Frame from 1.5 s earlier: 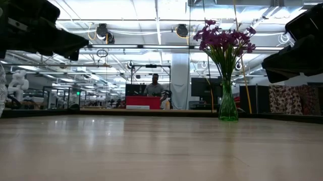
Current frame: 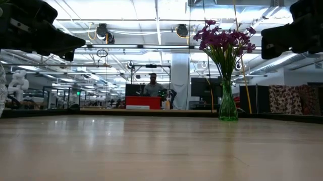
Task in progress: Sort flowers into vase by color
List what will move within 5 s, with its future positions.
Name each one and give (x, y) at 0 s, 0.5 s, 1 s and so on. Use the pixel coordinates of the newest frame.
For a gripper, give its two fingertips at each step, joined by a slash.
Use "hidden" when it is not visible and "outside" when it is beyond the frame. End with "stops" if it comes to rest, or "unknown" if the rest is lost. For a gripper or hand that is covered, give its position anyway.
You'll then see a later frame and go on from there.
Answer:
robot's left gripper: (84, 42)/(83, 42) (83, 40)/(83, 40) (84, 40)/(83, 40) (84, 37)/(84, 37) (83, 24)/(83, 24) (78, 28)/(78, 28) (74, 34)/(74, 34) (76, 41)/(76, 41) (77, 43)/(76, 42) (80, 44)/(79, 44) (80, 44)/(80, 43)
robot's right gripper: (263, 31)/(263, 31) (256, 36)/(256, 36) (262, 39)/(262, 39) (263, 40)/(263, 40) (260, 43)/(260, 43) stops

